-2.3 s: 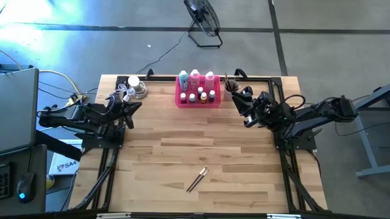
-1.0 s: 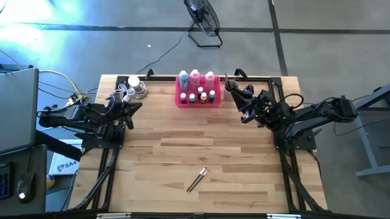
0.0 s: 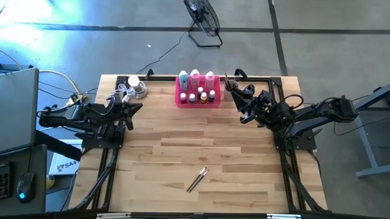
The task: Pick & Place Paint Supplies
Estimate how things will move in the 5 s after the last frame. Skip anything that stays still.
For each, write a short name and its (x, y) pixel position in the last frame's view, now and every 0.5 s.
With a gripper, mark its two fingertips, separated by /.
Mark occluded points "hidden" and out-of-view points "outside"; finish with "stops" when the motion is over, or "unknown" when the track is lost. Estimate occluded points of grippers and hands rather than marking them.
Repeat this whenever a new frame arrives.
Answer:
long thin paintbrush: (196, 179) (196, 179) (196, 179) (196, 179) (196, 179) (196, 179) (196, 179) (194, 176) (187, 166) (181, 155) (175, 147)
black-handled paintbrush: (199, 181) (199, 181) (199, 181) (199, 181) (199, 181) (199, 181) (199, 181) (197, 175) (193, 165) (189, 154) (183, 144)
robot's left gripper: (143, 104)/(143, 104) (143, 106)/(143, 106) (144, 107)/(144, 107) (144, 109)/(144, 109) (144, 108)/(144, 108) (144, 109)/(144, 109) (144, 110)/(144, 110) (144, 110)/(144, 110) (144, 111)/(144, 111) (145, 115)/(145, 115) (145, 122)/(145, 122)
robot's right gripper: (232, 91)/(232, 88) (233, 94)/(233, 90) (217, 102)/(217, 98) (193, 120)/(193, 117) (187, 158)/(187, 157) (196, 185)/(196, 185) (197, 191)/(197, 191) (196, 182)/(196, 182) (192, 169)/(192, 169) (190, 161)/(190, 161) (193, 144)/(193, 144)

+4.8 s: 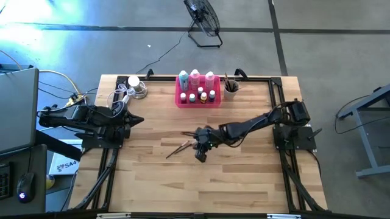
long thin paintbrush: (177, 150) (171, 143) (167, 137) (163, 134) (160, 130) (157, 128) stops
black-handled paintbrush: (185, 148) (180, 139) (175, 134) (171, 129) (167, 125) (165, 122) stops
robot's left gripper: (144, 119)/(144, 119) (156, 132)/(156, 132) (155, 134)/(155, 134) (154, 135)/(154, 135) (158, 135)/(158, 135) (161, 133)/(161, 133) (159, 126)/(159, 126) (155, 125)/(155, 125) (160, 117)/(160, 117) (159, 113)/(159, 113) (160, 113)/(160, 113)
robot's right gripper: (193, 149)/(193, 149) (189, 139)/(189, 139) (187, 132)/(187, 132) (184, 131)/(184, 131) (183, 132)/(184, 132) (184, 135)/(184, 135) (195, 132)/(195, 132) (226, 118)/(226, 118) (245, 111)/(245, 111) (257, 105)/(257, 105) (258, 105)/(258, 105)

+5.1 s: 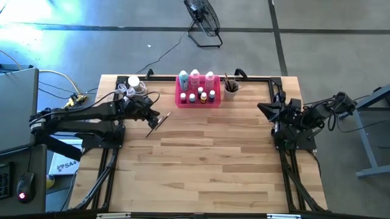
long thin paintbrush: (155, 127) (155, 127) (155, 127) (155, 127) (155, 127) (155, 127) (154, 126) (155, 123) (163, 107) (172, 94) (179, 88)
robot's left gripper: (160, 113)/(160, 113) (161, 114)/(163, 115) (160, 113)/(161, 115) (162, 113)/(164, 114) (161, 116)/(163, 117) (162, 117)/(164, 118) (162, 117)/(163, 117) (163, 116)/(163, 116) (171, 98)/(171, 98) (178, 71)/(178, 71) (185, 70)/(185, 70)

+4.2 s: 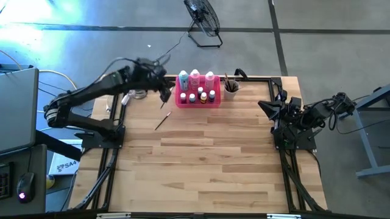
long thin paintbrush: (167, 98) (175, 92) (182, 85) (187, 83) (188, 86) (188, 88) (188, 89) (188, 89) (188, 88) (198, 86) (213, 83)
robot's left gripper: (174, 86)/(174, 86) (180, 70)/(180, 70) (192, 72)/(192, 72) (192, 75)/(192, 75) (191, 79)/(191, 79) (191, 80)/(191, 80) (191, 81)/(191, 81) (191, 80)/(191, 80) (191, 80)/(191, 80) (191, 70)/(190, 77) (168, 68)/(170, 74)
robot's right gripper: (258, 103)/(258, 103) (258, 103)/(258, 103) (255, 97)/(255, 97) (235, 102)/(237, 96) (207, 98)/(209, 91) (195, 96)/(197, 87) (186, 94)/(188, 86) (187, 89)/(188, 87) (187, 88)/(188, 88) (189, 89)/(189, 89) (201, 78)/(201, 78)

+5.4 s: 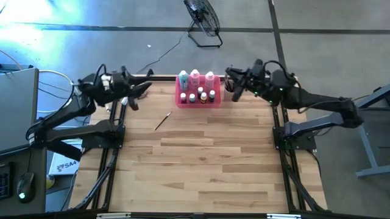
robot's left gripper: (150, 78)/(152, 82) (132, 79)/(134, 83) (132, 79)/(134, 83) (132, 79)/(134, 83) (133, 80)/(135, 84) (133, 80)/(135, 84) (136, 83)/(137, 87) (138, 84)/(139, 88) (150, 88)/(152, 91) (149, 92)/(153, 94) (157, 99)/(160, 102)
robot's right gripper: (225, 70)/(225, 69) (241, 81)/(241, 81) (239, 77)/(239, 77) (236, 77)/(236, 77) (233, 79)/(235, 78) (240, 70)/(243, 68) (245, 86)/(246, 83) stops

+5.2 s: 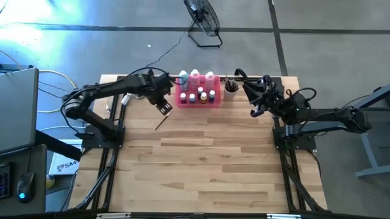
black-handled paintbrush: (163, 120) (163, 120) (163, 120) (163, 120) (163, 120) (163, 120) (162, 120) (162, 120) (162, 119) (162, 116) (164, 109)
robot's left gripper: (160, 102)/(163, 105) (166, 104)/(169, 107) (169, 106)/(172, 109) (170, 109)/(173, 112) (168, 109)/(171, 112) (169, 110)/(172, 113) (170, 112)/(172, 114) (171, 113)/(171, 113) (171, 115)/(171, 115) (172, 111)/(172, 111) (173, 105)/(173, 105)

